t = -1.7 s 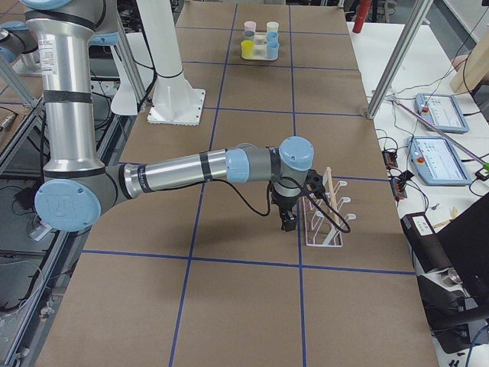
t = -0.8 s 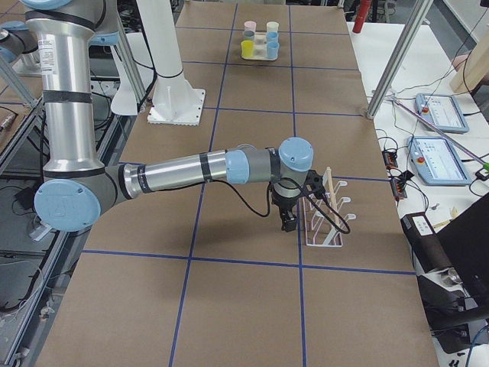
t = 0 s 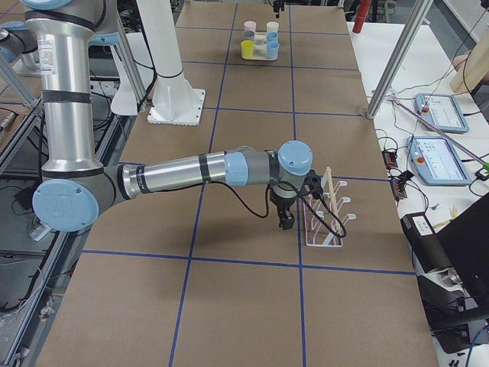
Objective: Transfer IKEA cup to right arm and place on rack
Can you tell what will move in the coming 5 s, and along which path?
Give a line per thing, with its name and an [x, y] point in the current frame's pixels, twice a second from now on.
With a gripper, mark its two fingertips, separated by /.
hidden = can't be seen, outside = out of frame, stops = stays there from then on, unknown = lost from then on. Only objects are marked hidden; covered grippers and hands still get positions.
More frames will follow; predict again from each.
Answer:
white cup: [273, 29] [273, 29] [273, 29] [274, 29] [278, 23] [284, 13] [281, 23] [278, 33] [276, 39] [276, 36] [274, 35]
robot's left gripper: [283, 8]/[278, 15] [282, 15]/[277, 22] [279, 18]/[275, 24] [277, 24]/[275, 26] [280, 19]/[280, 19] [289, 2]/[288, 2] [289, 6]/[289, 6] [280, 38]/[280, 38] [275, 44]/[275, 43] [274, 43]/[274, 42] [272, 40]/[273, 40]
robot's right gripper: [273, 201]/[282, 225] [273, 199]/[282, 223] [273, 199]/[282, 223] [274, 198]/[282, 222] [279, 192]/[286, 216] [287, 180]/[295, 203] [299, 143]/[303, 166] [298, 100]/[296, 122] [291, 58]/[284, 81] [280, 35]/[271, 57] [272, 32]/[262, 52]

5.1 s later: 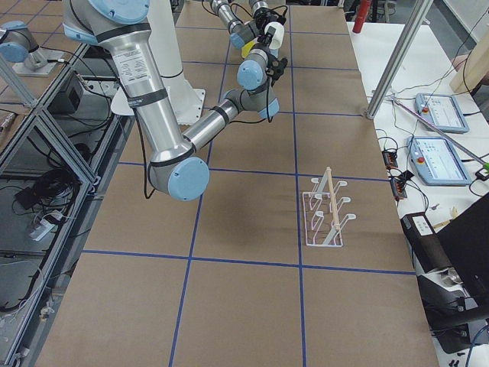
white cup: [274, 34] [270, 37] [268, 37] [267, 37] [266, 38] [264, 42] [277, 67] [300, 105] [311, 140] [311, 160] [308, 169]
robot's left gripper: [272, 41]/[272, 40] [267, 43]/[267, 43] [264, 44]/[264, 43] [263, 43]/[264, 43] [262, 45]/[265, 41] [259, 51]/[269, 33] [269, 52]/[277, 35] [277, 53]/[283, 38] [278, 54]/[284, 40] stops
robot's right gripper: [271, 31]/[261, 52] [272, 31]/[262, 51] [270, 33]/[261, 51] [268, 35]/[261, 49] [267, 34]/[261, 48] [265, 37]/[259, 51] [272, 52]/[266, 67] [296, 94]/[293, 110] [311, 133]/[310, 149] [305, 151]/[306, 166] [304, 159]/[305, 173]

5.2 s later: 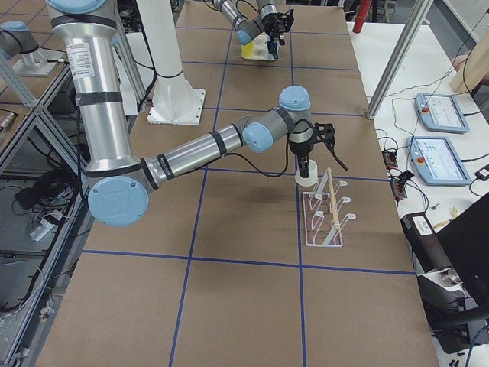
white cup: [306, 174] [308, 180] [310, 186] stops
robot's left gripper: [277, 56]/[283, 43] [277, 56]/[283, 43] [277, 56]/[283, 43] [277, 55]/[283, 42] [286, 44]/[288, 35] [289, 27]/[284, 26] [289, 15]/[283, 21] [288, 16]/[283, 23] [280, 23]/[276, 29] [277, 28]/[274, 33] [274, 34]/[273, 36]
robot's right gripper: [305, 162]/[306, 176] [309, 167]/[310, 181] [309, 175]/[310, 188] [309, 170]/[310, 188] [307, 159]/[307, 178] [299, 148]/[297, 167] stops

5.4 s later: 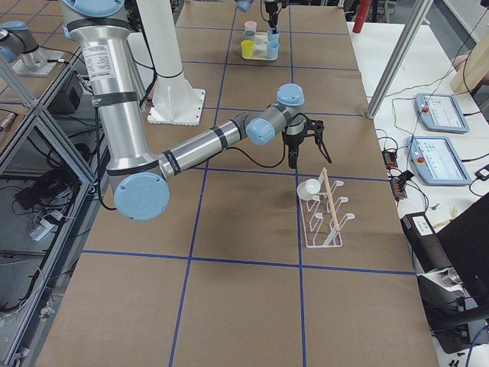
light blue cup: [273, 37] [279, 29] [285, 21] [282, 24] [279, 28] [279, 29] [281, 26] [278, 29] [274, 34] stops
robot's left gripper: [275, 31]/[275, 31] [280, 19]/[280, 19] [285, 15]/[285, 16] [280, 35]/[280, 35] [272, 41]/[273, 41] [277, 32]/[277, 31] [279, 30]/[279, 30] [273, 38]/[273, 37] [270, 40]/[270, 40] stops
robot's right gripper: [295, 149]/[294, 167] [296, 148]/[294, 166] [295, 128]/[292, 146] [290, 85]/[283, 103] [282, 42]/[273, 64] [282, 28]/[272, 50] [283, 31]/[273, 52] [280, 34]/[270, 54] [275, 33]/[266, 53] stops

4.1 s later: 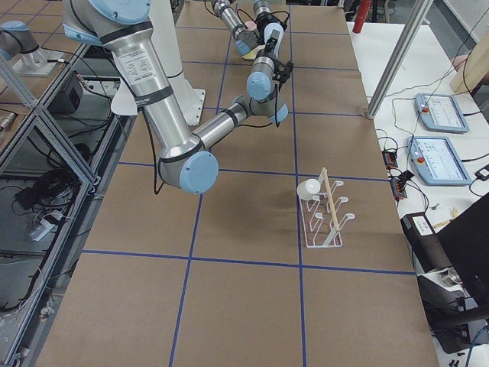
light blue cup: [274, 34] [273, 35] [272, 36] [271, 35] [271, 35] [286, 56] [302, 77] [310, 118] [311, 157] [310, 185] [312, 190]
robot's left gripper: [270, 41]/[270, 40] [268, 41]/[269, 41] [267, 42]/[268, 41] [267, 41]/[267, 40] [264, 46]/[272, 32] [271, 46]/[278, 32] [278, 44]/[285, 30] [282, 48]/[288, 34] [282, 51]/[289, 37] stops
robot's right gripper: [275, 32]/[266, 52] [274, 32]/[265, 51] [273, 33]/[266, 48] [272, 32]/[266, 47] [272, 32]/[265, 46] [276, 36]/[270, 51] [295, 66]/[291, 83] [311, 106]/[308, 123] [309, 149]/[309, 165] [311, 174]/[313, 191] [318, 183]/[320, 199]

